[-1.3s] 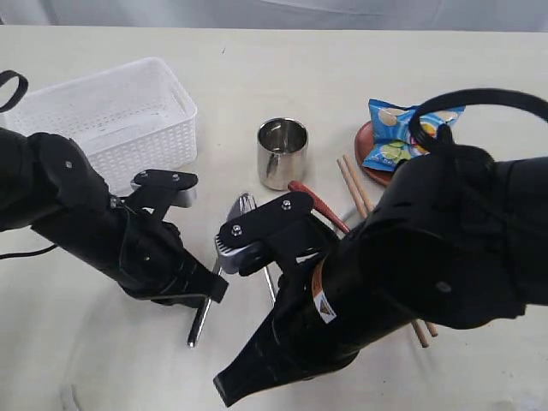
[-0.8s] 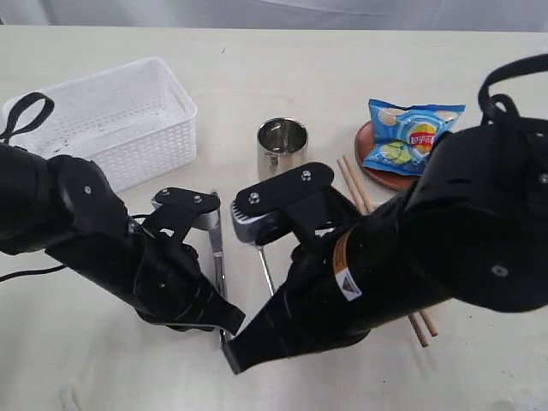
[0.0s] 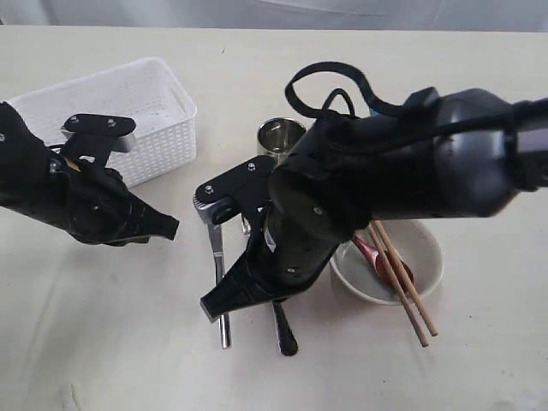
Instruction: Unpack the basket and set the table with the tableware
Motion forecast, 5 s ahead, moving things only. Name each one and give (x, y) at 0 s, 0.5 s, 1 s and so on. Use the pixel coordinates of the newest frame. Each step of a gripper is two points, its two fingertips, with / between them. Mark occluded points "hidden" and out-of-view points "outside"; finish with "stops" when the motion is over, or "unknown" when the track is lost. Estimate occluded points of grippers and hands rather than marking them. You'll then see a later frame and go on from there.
silver fork: (267, 273) (267, 273) (244, 271) (235, 268) stops
robot's left gripper: (150, 238)/(150, 238) (166, 254)/(166, 254) (170, 259)/(170, 259) (175, 257)/(175, 257) (153, 130)/(153, 130) outside outside outside outside outside outside
robot's right gripper: (268, 289)/(268, 288) (271, 268)/(271, 268) (244, 269)/(245, 269) (237, 249)/(237, 249) (254, 192)/(255, 192) outside outside stops

